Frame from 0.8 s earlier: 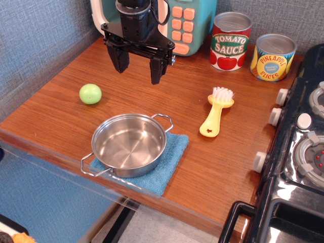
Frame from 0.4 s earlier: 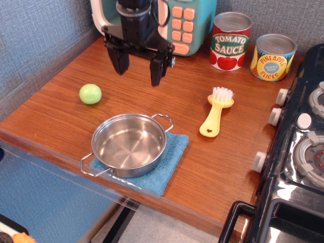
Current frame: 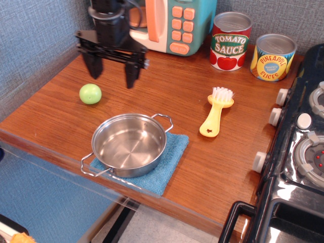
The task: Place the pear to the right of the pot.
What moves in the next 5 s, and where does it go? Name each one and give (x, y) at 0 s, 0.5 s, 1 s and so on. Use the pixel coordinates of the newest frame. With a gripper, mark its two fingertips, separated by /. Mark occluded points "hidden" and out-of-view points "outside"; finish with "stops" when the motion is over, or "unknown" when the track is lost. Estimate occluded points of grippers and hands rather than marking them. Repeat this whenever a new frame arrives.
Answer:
green pear: (90, 94) (92, 94) (93, 94) (95, 95) (123, 78) (168, 102) (204, 145) (209, 161) (209, 167) stops
black robot gripper: (96, 77)/(130, 87) (91, 85)/(123, 93) (87, 93)/(116, 99) (82, 101)/(109, 105) (110, 87)/(137, 93) (153, 107)/(179, 120) (188, 145)/(211, 168) (190, 154)/(214, 181) (186, 151)/(215, 182) (144, 98)/(182, 116) (137, 97)/(176, 113)

